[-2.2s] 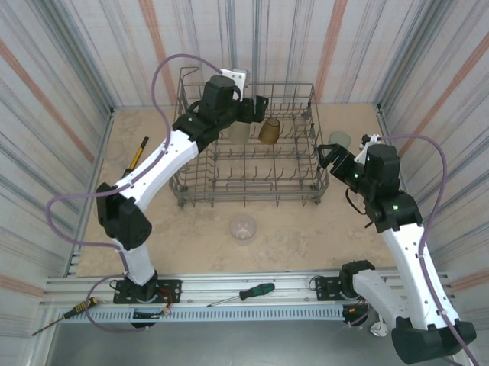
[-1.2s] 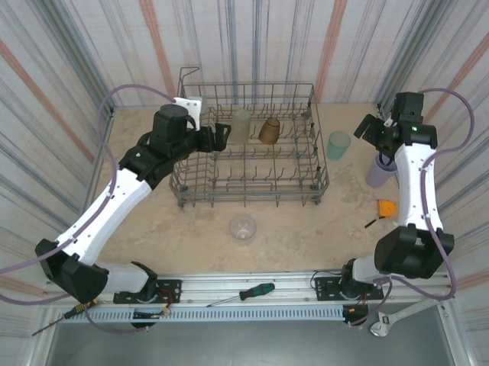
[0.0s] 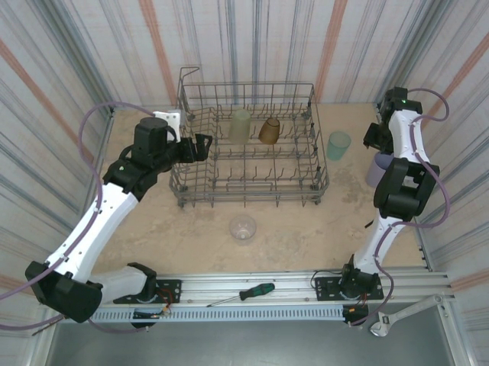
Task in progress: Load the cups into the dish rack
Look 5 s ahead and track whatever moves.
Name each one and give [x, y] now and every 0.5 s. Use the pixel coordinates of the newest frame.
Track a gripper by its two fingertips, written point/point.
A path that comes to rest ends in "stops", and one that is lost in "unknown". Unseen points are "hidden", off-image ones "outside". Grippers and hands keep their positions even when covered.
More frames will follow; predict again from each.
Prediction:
lavender plastic cup: [381, 170] [381, 170] [381, 170] [380, 157] [368, 148] [344, 137] [314, 127] [295, 119] [282, 118] [274, 118] [271, 115]
robot's left gripper: [183, 140]/[210, 139] [183, 140]/[210, 139] [184, 140]/[210, 139] [184, 139]/[211, 137] [188, 138]/[214, 135] [194, 136]/[218, 131] [204, 133]/[224, 123] [223, 128]/[235, 110] [240, 122]/[247, 100] [253, 118]/[258, 96] [257, 115]/[261, 95]
robot's right gripper: [368, 147]/[381, 152] [366, 162]/[376, 166] [370, 160]/[371, 161] [373, 144]/[374, 144] [361, 141]/[362, 141] [346, 126]/[347, 126] [317, 120]/[317, 120] [300, 113]/[301, 113] [287, 113]/[287, 114] [280, 113]/[281, 114] [276, 109]/[276, 110]

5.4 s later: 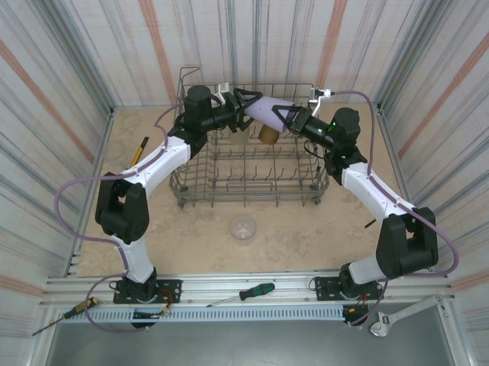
lavender plastic cup: [268, 112] [271, 104] [274, 97] [287, 102] [303, 108] [305, 112] [303, 117] [301, 120] [299, 124] stops
robot's left gripper: [259, 113]/[261, 96] [259, 114]/[262, 99] [259, 93]/[266, 80] [269, 88]/[281, 80] [289, 92]/[305, 93] [297, 94]/[313, 103] [296, 99]/[311, 110] [294, 102]/[309, 113] [293, 106]/[308, 117] [289, 110]/[308, 123] [289, 108]/[312, 119]
robot's right gripper: [274, 108]/[274, 108] [276, 105]/[280, 111] [304, 108]/[316, 120] [333, 125]/[349, 140] [339, 144]/[357, 158] stops

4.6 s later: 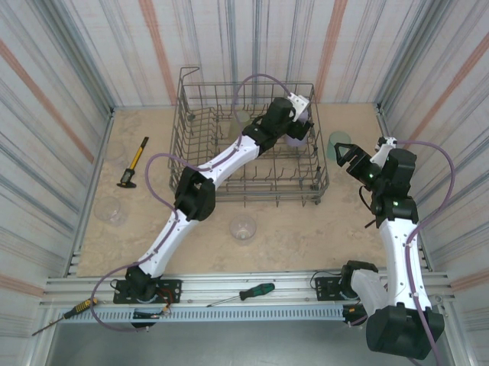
teal translucent cup: [338, 146] [338, 146] [338, 146] [338, 146] [338, 146] [338, 146] [338, 145] [338, 144] [338, 142] [337, 130] [333, 113]
robot's left gripper: [289, 108]/[309, 122] [289, 105]/[312, 115] [278, 81]/[305, 92] [247, 99]/[275, 108] [211, 116]/[239, 123] [192, 128]/[220, 134] stops
robot's right gripper: [337, 145]/[354, 158] [338, 146]/[355, 160] [336, 149]/[353, 165] [338, 148]/[355, 167] [344, 143]/[363, 163] [347, 138]/[367, 157] [347, 137]/[360, 149] [347, 145]/[352, 149] [347, 148]/[347, 149] [349, 133]/[350, 134] [343, 116]/[343, 117]

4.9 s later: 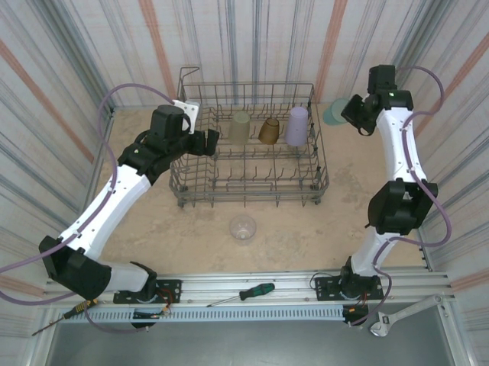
teal translucent cup: [338, 112] [313, 117] [288, 124] [266, 124] [254, 122] [243, 123] [238, 125] [232, 128] [227, 129] [225, 122] [222, 126]
robot's left gripper: [189, 130]/[217, 135] [192, 128]/[220, 132] [192, 128]/[219, 125] [210, 132]/[230, 120] [212, 135]/[227, 115] [218, 131]/[228, 107] [217, 134]/[221, 116] [217, 131]/[219, 115] [217, 130]/[220, 115] [211, 117]/[218, 105] [205, 115]/[219, 108]
robot's right gripper: [348, 118]/[349, 119] [323, 116]/[324, 116] [297, 130]/[298, 130] [277, 134]/[277, 134] [261, 129]/[261, 130] [252, 129]/[253, 130] [240, 137]/[240, 137] [235, 136]/[235, 136] [237, 128]/[245, 140] [253, 136]/[269, 147] [274, 137]/[294, 147]

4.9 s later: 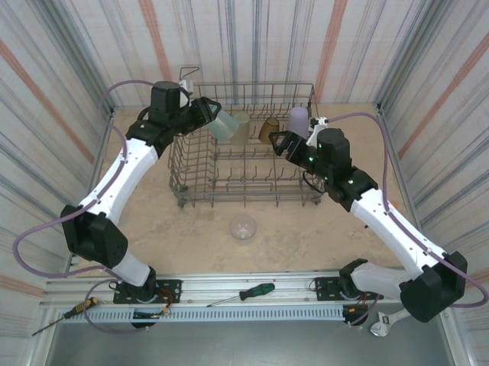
teal translucent cup: [222, 124] [225, 130] [223, 136] [221, 141] [223, 146] [225, 151] [225, 155] stops
robot's left gripper: [206, 114]/[218, 107] [211, 117]/[227, 114] [213, 120]/[229, 121] [212, 126]/[228, 127] [216, 133]/[232, 134] [216, 137]/[232, 138] [212, 135]/[235, 134] [208, 128]/[235, 126] [206, 127]/[233, 125] [207, 126]/[234, 124] [203, 126]/[230, 124]
robot's right gripper: [271, 136]/[290, 146] [281, 138]/[302, 148] [284, 142]/[305, 152] [288, 142]/[309, 152] [286, 142]/[308, 152] [285, 140]/[307, 151] [285, 140]/[307, 151] [286, 143]/[308, 153] [291, 143]/[313, 154] [327, 153]/[353, 169] [352, 170]/[379, 188]

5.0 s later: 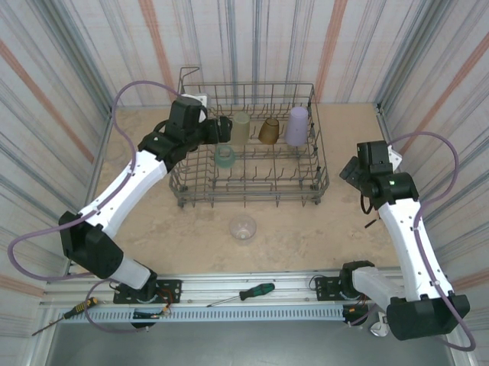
clear plastic cup: hidden hidden [386, 214] [386, 214] [386, 214] [386, 214] [383, 207] [380, 199] [370, 184] [357, 167] [330, 152]
robot's left gripper: [203, 126]/[230, 124] [199, 125]/[226, 123] [199, 129]/[226, 127] [198, 130]/[225, 129] stops
robot's right gripper: [352, 170]/[379, 188] [368, 185]/[395, 204] [374, 198]/[399, 217] [383, 201]/[401, 218] [386, 207]/[398, 218] [391, 213]/[393, 214] [394, 210]/[395, 210] [391, 196]/[391, 197] [383, 179]/[384, 179] [370, 160]/[371, 161] [337, 142]/[338, 143]

